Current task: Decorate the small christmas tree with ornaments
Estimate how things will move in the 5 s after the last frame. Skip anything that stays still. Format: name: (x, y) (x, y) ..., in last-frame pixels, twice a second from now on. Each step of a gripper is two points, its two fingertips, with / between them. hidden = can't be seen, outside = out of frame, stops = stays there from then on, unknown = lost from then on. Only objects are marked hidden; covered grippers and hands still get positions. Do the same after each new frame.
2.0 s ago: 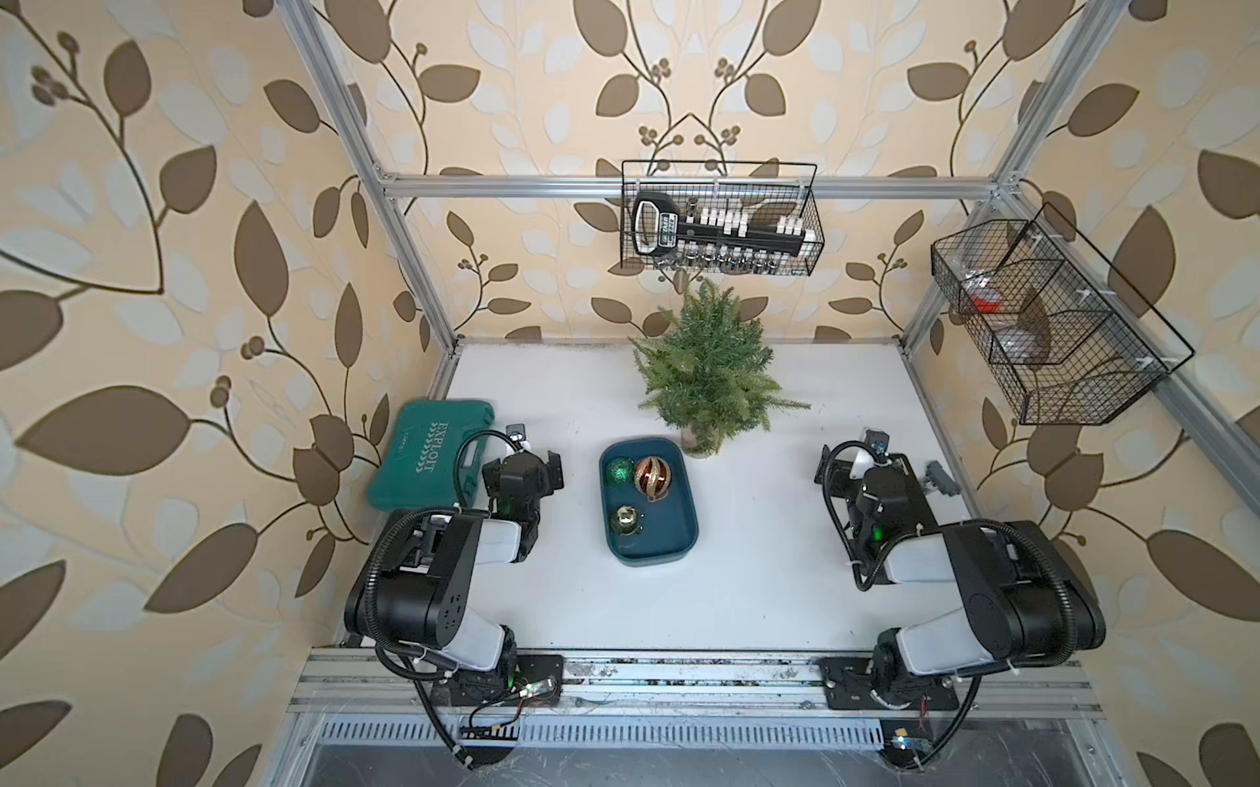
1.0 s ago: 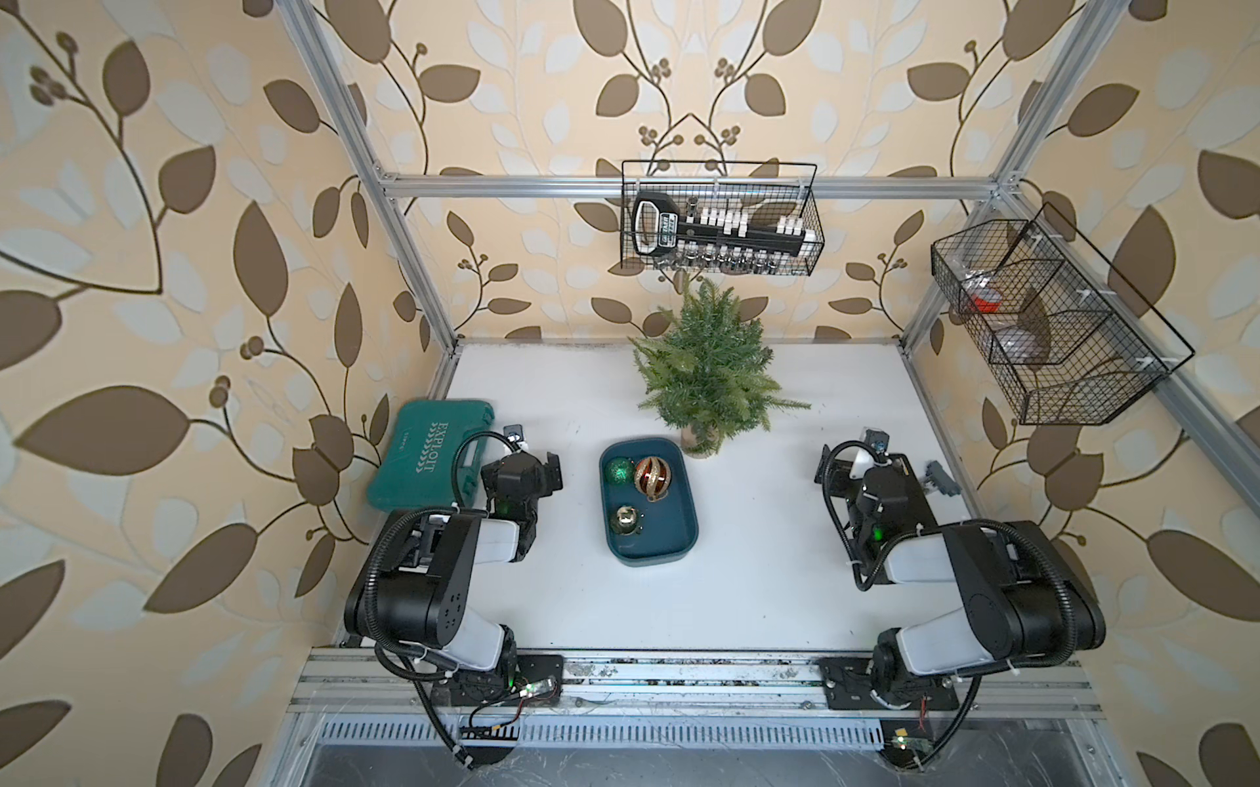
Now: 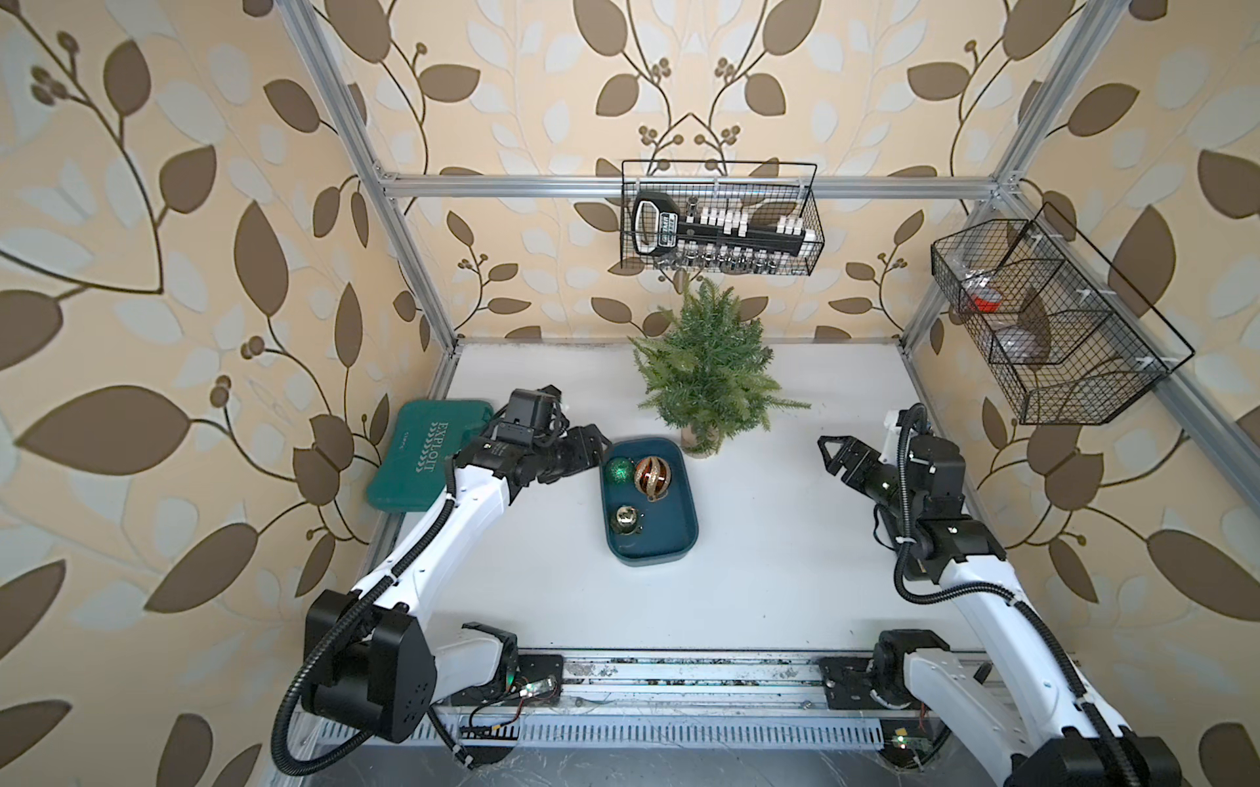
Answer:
red and gold striped ball ornament: (652, 476) (652, 476) (652, 476) (653, 476) (655, 476) (645, 462) (645, 435) (657, 402) (661, 392) stops
robot's left gripper: (579, 460)/(611, 448) (614, 498)/(651, 491) (631, 479)/(666, 475) (634, 477)/(671, 476) (637, 478)/(672, 478) (628, 475)/(664, 473) (627, 445)/(663, 442) (646, 405)/(680, 401) (649, 400)/(683, 397) stops
robot's right gripper: (821, 441)/(852, 459) (811, 474)/(842, 493) (809, 480)/(841, 499) (809, 482)/(841, 500) (808, 484)/(840, 502) (801, 489)/(828, 502) (727, 503)/(740, 493) (708, 461)/(716, 447) (688, 440)/(693, 430) (680, 427)/(681, 426) (679, 428)/(687, 414)

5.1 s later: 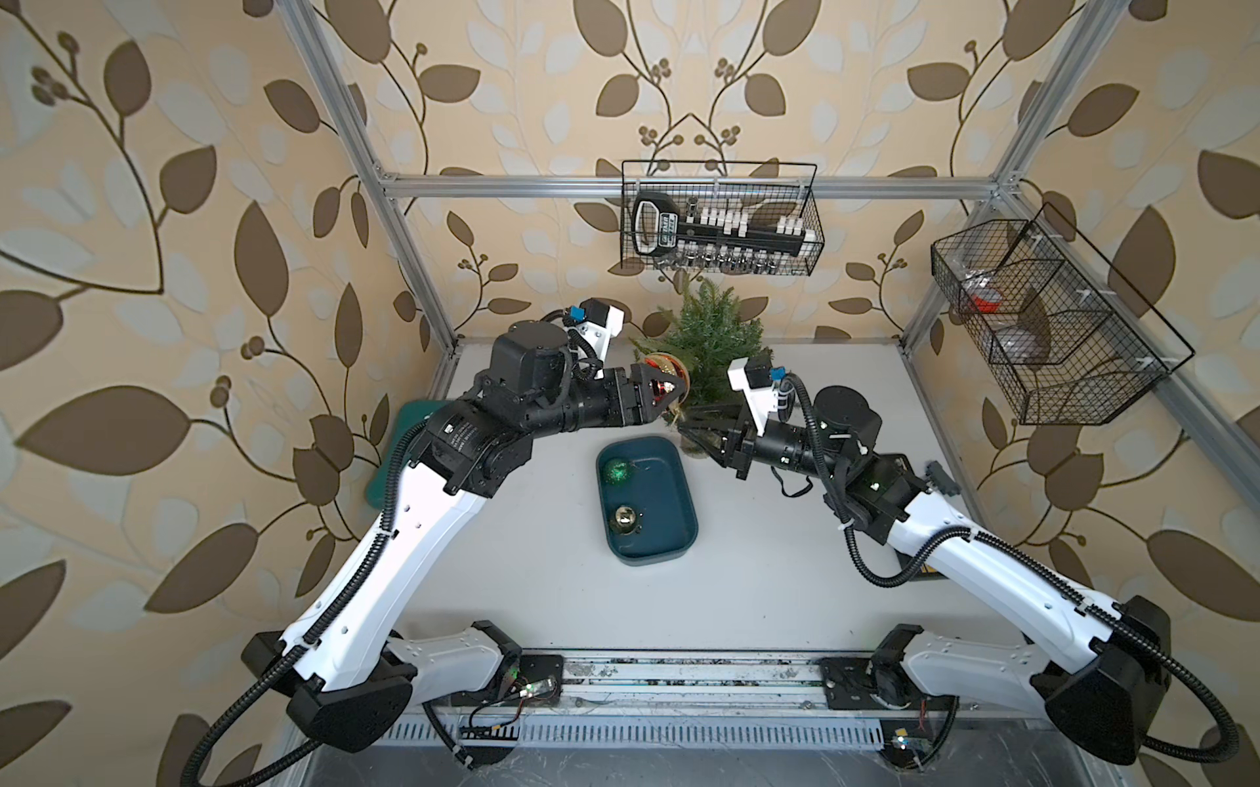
red and gold striped ball ornament: (661, 382) (661, 380) (655, 360) (649, 341) (648, 335) (651, 342) (644, 350) (643, 353) (642, 355) (651, 369) (686, 409)
robot's left gripper: (648, 390)/(682, 386) (648, 388)/(682, 384) (640, 367)/(674, 360) (635, 347)/(668, 338) (638, 343)/(669, 333) (640, 350)/(670, 338) (633, 359)/(663, 348) (632, 365)/(662, 353) (633, 367)/(662, 355) (631, 371)/(661, 358) (617, 381)/(653, 366)
robot's right gripper: (680, 425)/(686, 413) (685, 413)/(686, 412) (689, 385)/(690, 384) (686, 363)/(687, 362) (691, 358)/(691, 358) (696, 355)/(697, 354) (690, 358)/(691, 358) (697, 362)/(705, 357) (677, 380)/(687, 372) (681, 366)/(685, 363) (680, 365)/(686, 362)

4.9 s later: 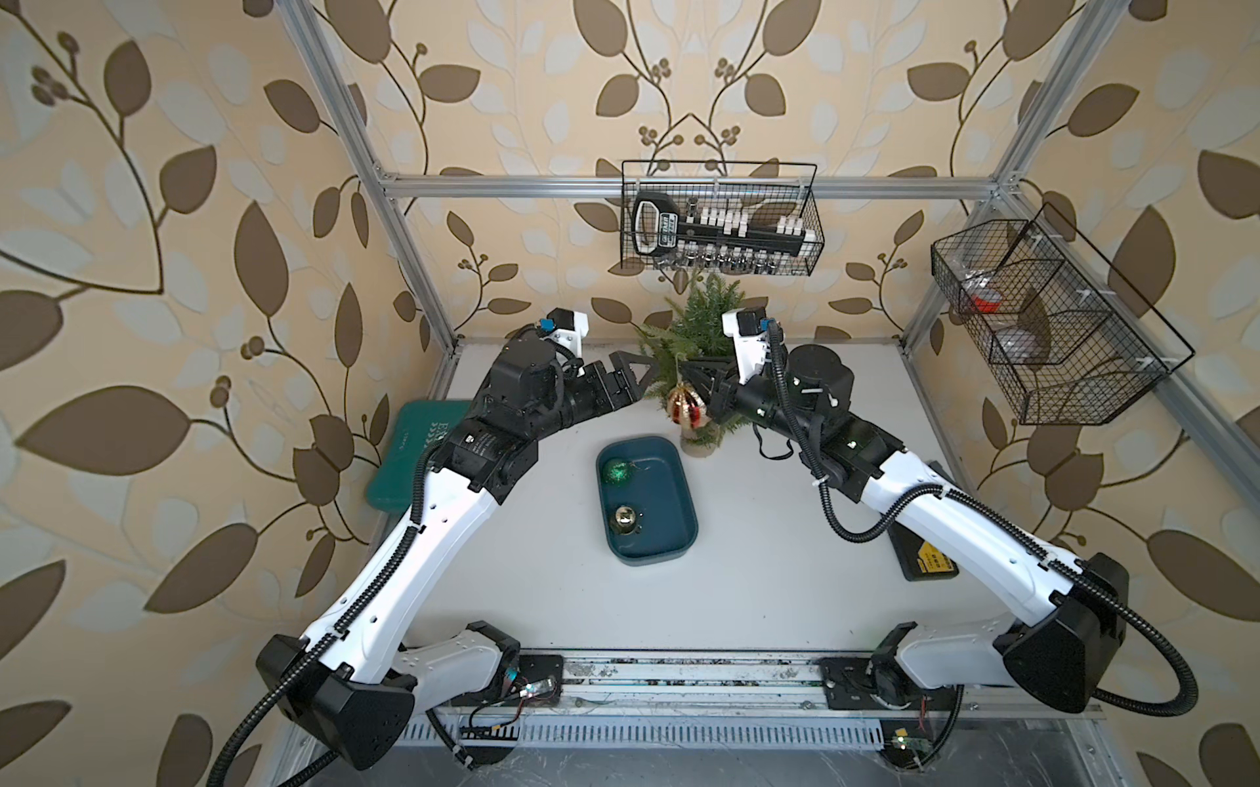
red and gold striped ball ornament: (689, 405) (681, 414) (675, 417) stops
robot's left gripper: (619, 379)/(655, 363) (609, 388)/(645, 374) (600, 415)/(636, 402) (602, 475)/(632, 463) (607, 495)/(642, 483) (609, 469)/(645, 462) (606, 470)/(643, 463) (610, 474)/(644, 467) (610, 472)/(642, 466) stops
robot's right gripper: (681, 365)/(685, 362) (679, 374)/(690, 368) (697, 389)/(711, 379) (745, 470)/(761, 457) (754, 507)/(771, 499) stops

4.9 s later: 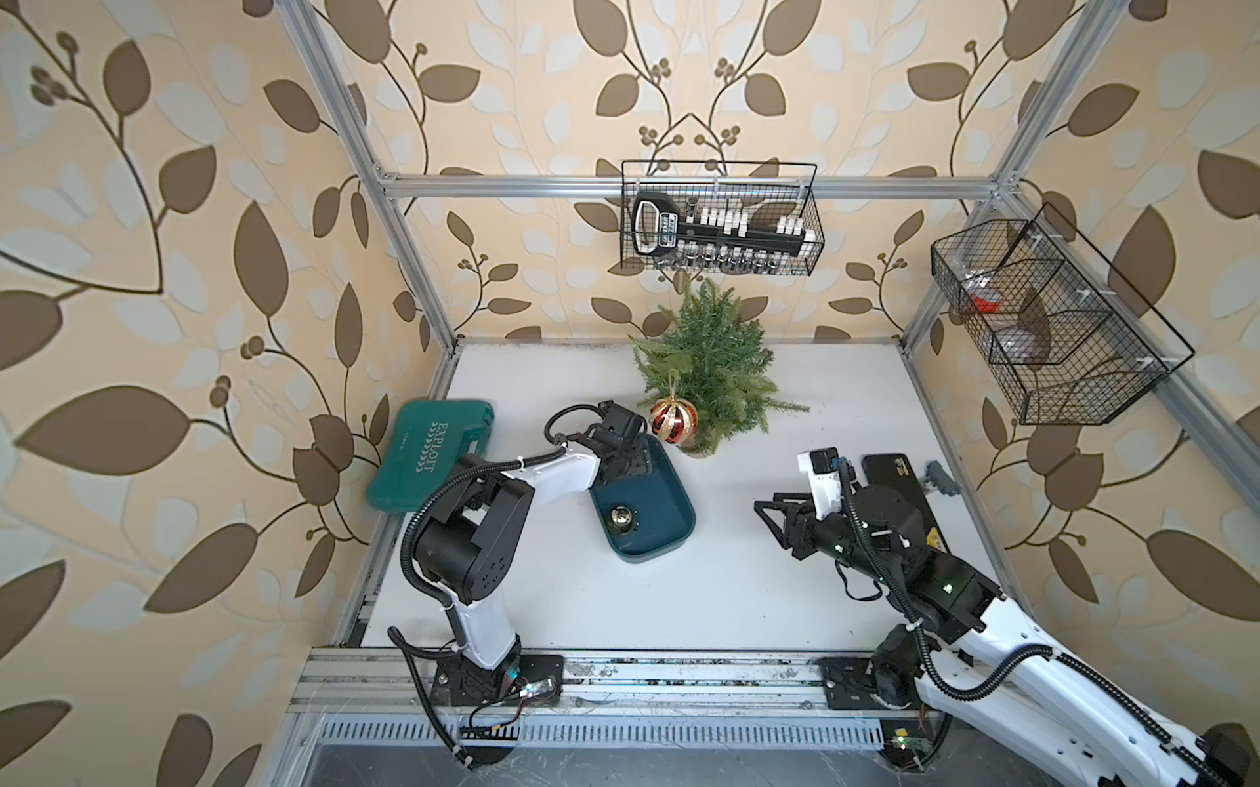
green glitter ball ornament: hidden hidden hidden hidden (616, 458) (608, 456) (615, 413) (629, 362) (628, 356) stops
robot's left gripper: (610, 466)/(644, 458) (615, 466)/(641, 461) (610, 465)/(641, 459) (613, 459)/(639, 454) (606, 463)/(631, 457) (588, 461)/(615, 454) (598, 409)/(625, 402) (612, 362)/(639, 354) (616, 356)/(642, 348) (617, 353)/(643, 345) (606, 352)/(631, 343)
robot's right gripper: (756, 505)/(773, 499) (756, 505)/(773, 499) (757, 506)/(773, 500) (759, 506)/(775, 499) (758, 504)/(775, 498) (745, 494)/(761, 486) (729, 432)/(739, 422) (679, 354)/(686, 348) (654, 357)/(663, 350) (650, 355)/(657, 349) (656, 345)/(656, 344)

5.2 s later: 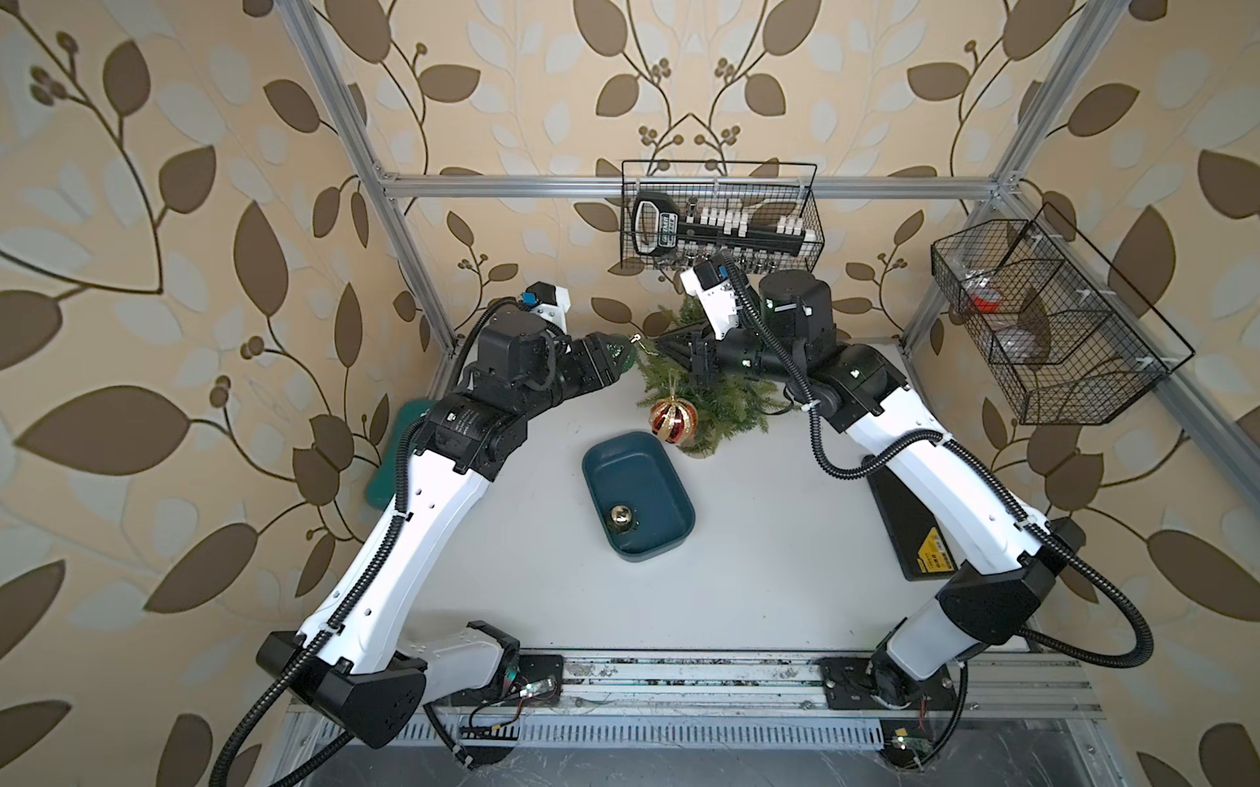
robot's right gripper: (656, 342)/(660, 340) (643, 345)/(651, 340) (641, 341)/(647, 337) (643, 341)/(644, 341) (644, 339)/(644, 338) (635, 335)/(636, 334) (634, 335)/(635, 335) (636, 335)/(637, 334) stops

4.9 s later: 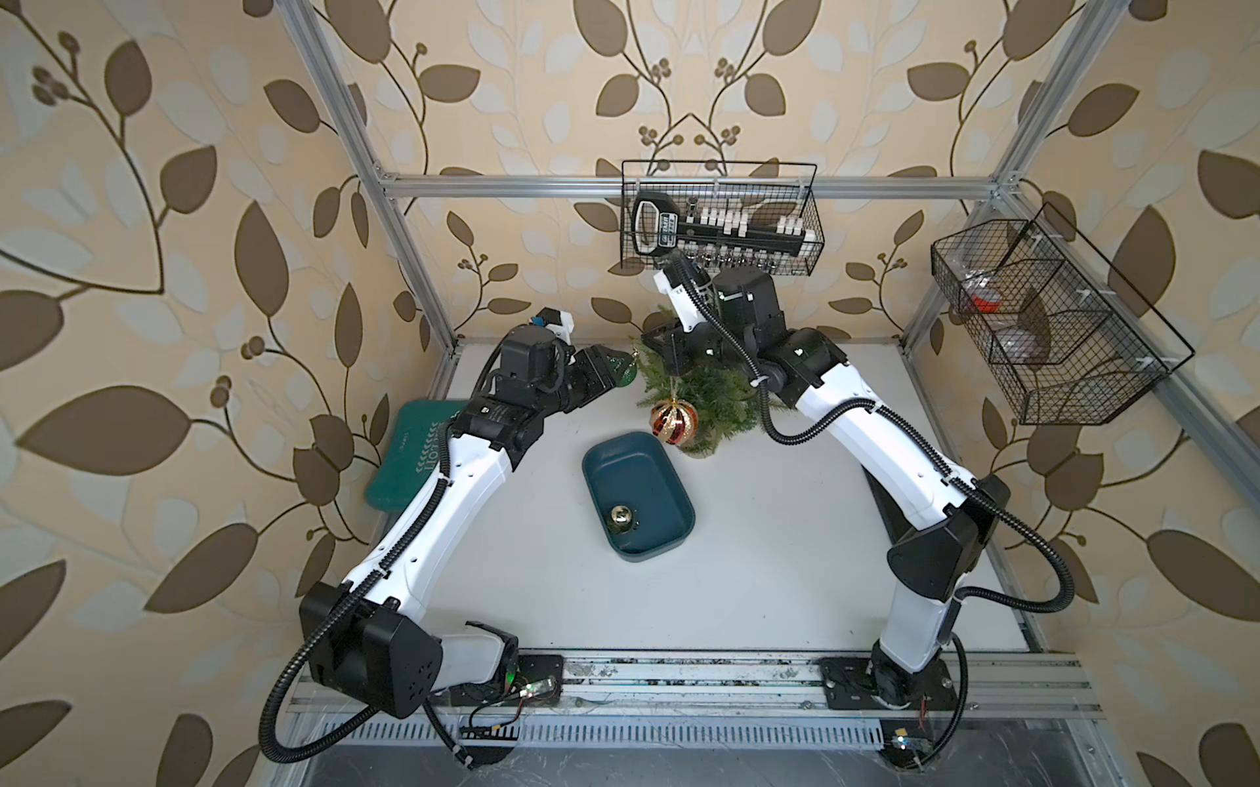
green glitter ball ornament: (620, 368) (620, 366) (622, 366) (622, 366) (622, 365) (622, 364) (622, 364) (627, 375) (634, 390) stops
robot's left gripper: (608, 371)/(627, 358) (607, 368)/(626, 355) (609, 368)/(627, 355) (609, 368)/(627, 355) (609, 366)/(627, 354) (608, 365)/(627, 353) (608, 365)/(627, 353) (605, 370)/(631, 352) (604, 373)/(629, 356) (598, 385)/(624, 368) (588, 442)/(617, 426)
robot's right gripper: (644, 337)/(645, 337) (646, 337)/(646, 337) (641, 339)/(644, 337) (631, 344)/(635, 342) (634, 347)/(635, 346) (642, 340)/(643, 340) (648, 339)/(649, 339) (651, 339)/(652, 339) (649, 342)/(654, 340) (659, 327)/(674, 321) (731, 370)/(749, 362)

